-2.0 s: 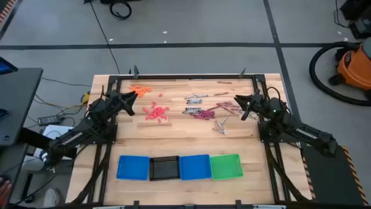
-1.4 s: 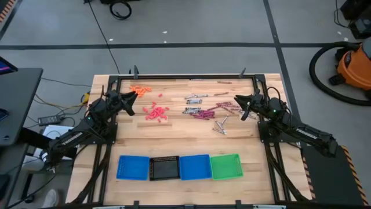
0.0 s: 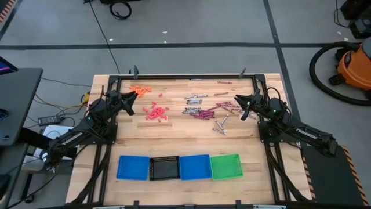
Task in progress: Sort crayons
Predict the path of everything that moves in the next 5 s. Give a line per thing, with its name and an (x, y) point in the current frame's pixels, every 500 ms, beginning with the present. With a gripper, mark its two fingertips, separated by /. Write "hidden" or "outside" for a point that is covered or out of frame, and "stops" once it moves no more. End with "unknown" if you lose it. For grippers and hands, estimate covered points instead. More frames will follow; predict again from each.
robot's left gripper: (136, 93)/(138, 94) (135, 89)/(136, 91) (134, 89)/(135, 90) (137, 89)/(138, 91) (144, 87)/(145, 90) (144, 86)/(147, 92) (148, 87)/(151, 92) (157, 90)/(159, 96) stops
robot's right gripper: (234, 97)/(236, 95) (250, 85)/(251, 83) (248, 84)/(248, 82) (225, 90)/(226, 89) (219, 110)/(219, 108) (216, 124)/(218, 120) (212, 121)/(214, 117) (212, 120)/(215, 116) (214, 121)/(217, 117) (216, 122)/(219, 118) (218, 125)/(220, 121)

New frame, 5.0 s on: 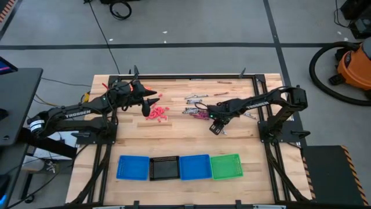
white crayon: (221, 128) (220, 126) (219, 125) hidden hidden hidden (224, 163) stops
robot's right gripper: (218, 125)/(220, 121) (218, 124)/(219, 123) (214, 124)/(214, 124) (209, 142)/(209, 142) (224, 161)/(224, 161) (223, 165)/(223, 161) (217, 152)/(218, 147) (211, 135)/(212, 130) (215, 131)/(215, 127) (218, 134)/(219, 130) (221, 133)/(221, 132)

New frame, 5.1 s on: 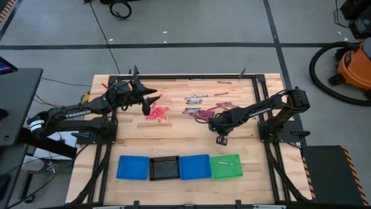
robot's right gripper: (220, 133)/(220, 132) (218, 131)/(218, 130) (215, 132)/(215, 132) (218, 141)/(218, 141) (222, 148)/(222, 147) (227, 157)/(227, 157) (226, 164)/(226, 164) (226, 166)/(226, 163) (222, 153)/(222, 150) (223, 136)/(223, 133) (230, 127)/(229, 123)

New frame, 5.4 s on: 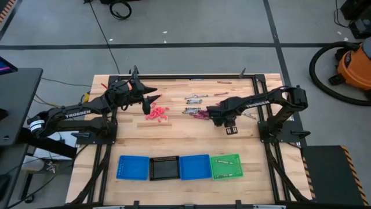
robot's right gripper: (228, 123)/(227, 118) (230, 125)/(229, 120) (229, 125)/(229, 124) (226, 123)/(226, 123) (222, 130)/(222, 130) (223, 150)/(223, 150) (228, 160)/(228, 160) (226, 163)/(226, 162) (226, 165)/(226, 162) (221, 145)/(222, 142) (231, 129)/(232, 126)

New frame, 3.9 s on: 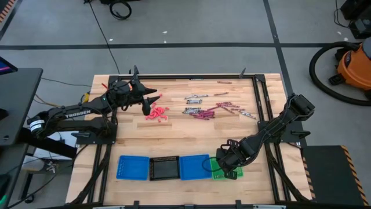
white crayon: (248, 116) (248, 116) (248, 116) (248, 116) (248, 116) (248, 116) (248, 116) (246, 118) (243, 118) (234, 125) (230, 143)
robot's right gripper: (225, 164)/(226, 162) (223, 152)/(223, 149) (227, 131)/(228, 128) (240, 122)/(241, 119) (246, 117)/(247, 114) (246, 117)/(248, 115) (244, 118)/(245, 116) (244, 118)/(244, 118) (242, 117)/(242, 117) (233, 122)/(233, 122) (227, 140)/(227, 140)

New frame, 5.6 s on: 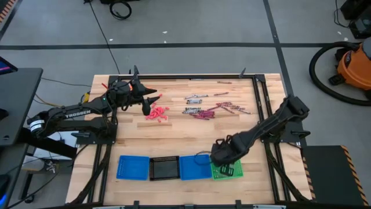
robot's right gripper: (227, 161)/(227, 160) (226, 166)/(226, 164) (224, 145)/(225, 141) (224, 128)/(225, 125) (232, 115)/(234, 113) (244, 112)/(245, 110) (246, 115)/(247, 113) (246, 116)/(247, 116) (245, 116)/(245, 116) (235, 127)/(235, 127) (225, 144)/(225, 144)

